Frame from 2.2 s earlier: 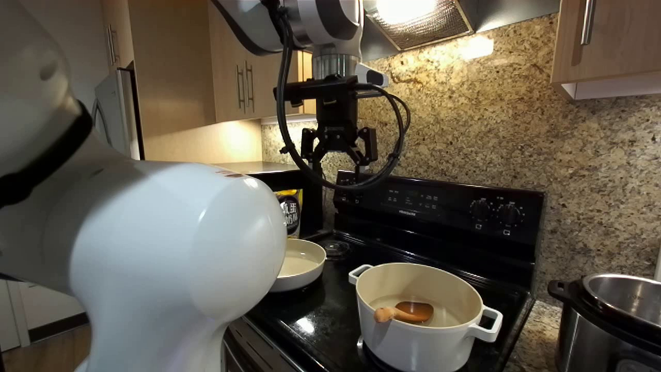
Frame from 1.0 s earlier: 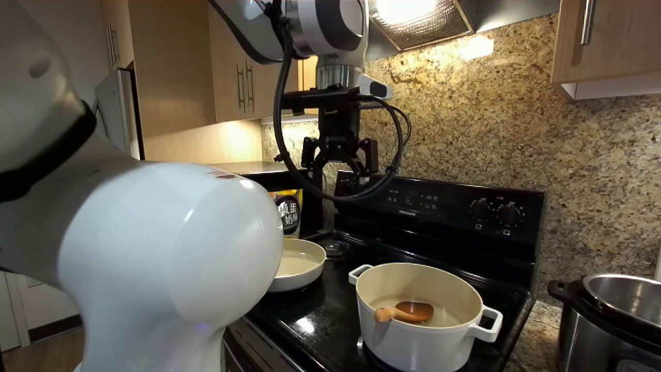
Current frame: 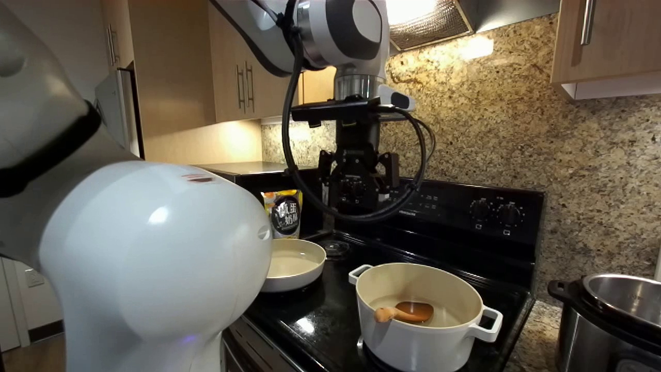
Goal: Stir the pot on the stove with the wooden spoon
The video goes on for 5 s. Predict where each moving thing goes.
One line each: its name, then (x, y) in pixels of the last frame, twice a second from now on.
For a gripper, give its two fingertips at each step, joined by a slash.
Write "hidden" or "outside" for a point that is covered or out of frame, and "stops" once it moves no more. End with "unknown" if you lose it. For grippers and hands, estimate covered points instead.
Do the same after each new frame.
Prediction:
wooden spoon: (404, 313) (404, 313) (404, 313) (404, 313) (404, 313) (404, 313) (406, 314) (411, 314) (415, 313) (419, 312) (434, 309)
gripper: (377, 215)/(335, 208) (390, 254)/(346, 238) (390, 258)/(346, 242) (390, 311)/(344, 284) (395, 346)/(349, 313) (421, 336)/(373, 306) (405, 334)/(379, 317) (403, 328)/(388, 320) (411, 308)/(395, 302) (415, 307)/(398, 301) (435, 301)/(418, 296)

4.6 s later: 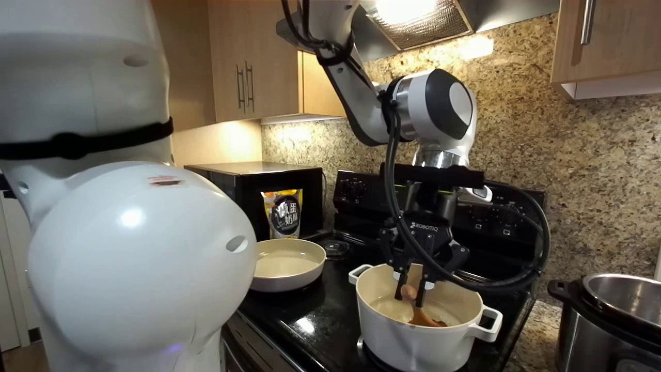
wooden spoon: (421, 312) (435, 309) (429, 307) (415, 306) (402, 305) (400, 303) (418, 302) (426, 299) (415, 296) (413, 301) (422, 308)
gripper: (419, 307)/(402, 301) (436, 300)/(419, 294) (426, 297)/(410, 292) (407, 296)/(392, 292) (390, 299)/(374, 294) (401, 289)/(384, 285) (418, 283)/(402, 280) (419, 277)/(404, 274) (407, 280)/(392, 278) (398, 293)/(383, 290) (415, 304)/(399, 300)

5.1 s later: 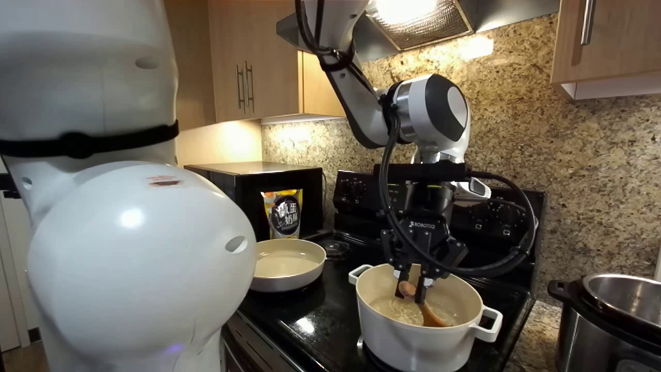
wooden spoon: (424, 308) (426, 307) (417, 305) (406, 307) (405, 309) (417, 308) (421, 305) (419, 304) (414, 306) (423, 308) (427, 310)
gripper: (419, 304)/(403, 299) (418, 297)/(402, 293) (405, 299)/(390, 295) (382, 308)/(367, 304) (392, 310)/(377, 305) (412, 305)/(396, 300) (413, 293)/(398, 288) (402, 290)/(387, 287) (396, 296)/(381, 291) (415, 299)/(398, 295) (417, 304)/(402, 300)

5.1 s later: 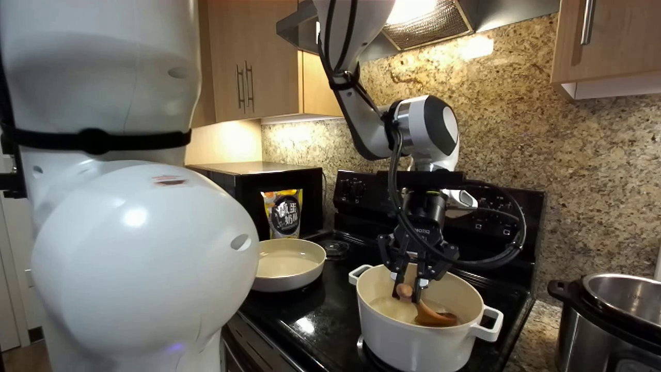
wooden spoon: (427, 310) (402, 300) (391, 303) (399, 304) (405, 304) (397, 300) (383, 297) (395, 300) (404, 303) (408, 304) (387, 298)
gripper: (415, 304)/(400, 300) (395, 296)/(380, 293) (387, 293)/(371, 291) (396, 291)/(379, 289) (400, 297)/(385, 296) (389, 291)/(374, 290) (372, 286)/(357, 286) (385, 280)/(368, 280) (398, 293)/(382, 292) (398, 296)/(383, 295) (383, 289)/(368, 289)

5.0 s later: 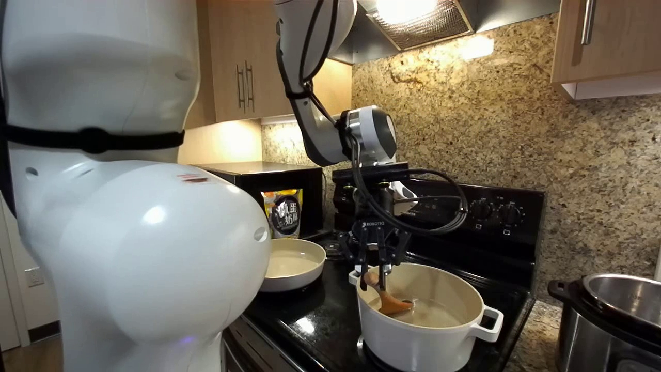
wooden spoon: (387, 298) (384, 296) (390, 298) (396, 302) (390, 300) (383, 298) (391, 299) (401, 301) (409, 302) (402, 300) (400, 298)
gripper: (383, 289)/(368, 289) (379, 281)/(363, 282) (389, 276)/(372, 276) (392, 287)/(376, 287) (390, 287)/(374, 286) (384, 286)/(368, 285) (394, 282)/(377, 281) (409, 289)/(391, 287) (411, 295)/(395, 293) (402, 294)/(386, 292) (402, 294)/(386, 293)

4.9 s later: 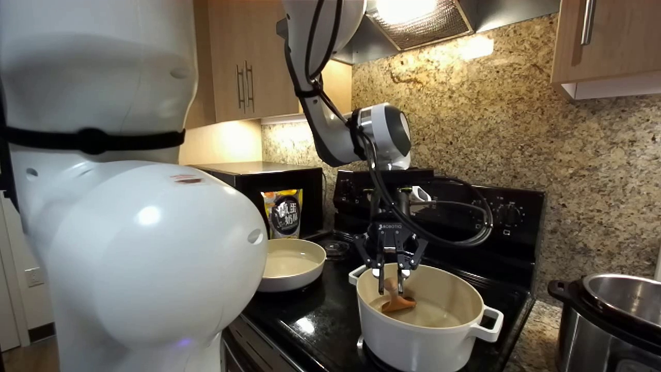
wooden spoon: (397, 299) (408, 298) (414, 301) (417, 306) (413, 308) (402, 305) (406, 307) (418, 309) (414, 304) (393, 298) (416, 303)
gripper: (401, 294)/(385, 294) (408, 287)/(392, 286) (421, 288)/(404, 286) (421, 297)/(403, 296) (406, 298)/(390, 297) (396, 293)/(380, 292) (405, 296)/(387, 296) (422, 303)/(404, 302) (419, 297)/(403, 297) (398, 292)/(382, 293) (419, 287)/(401, 288)

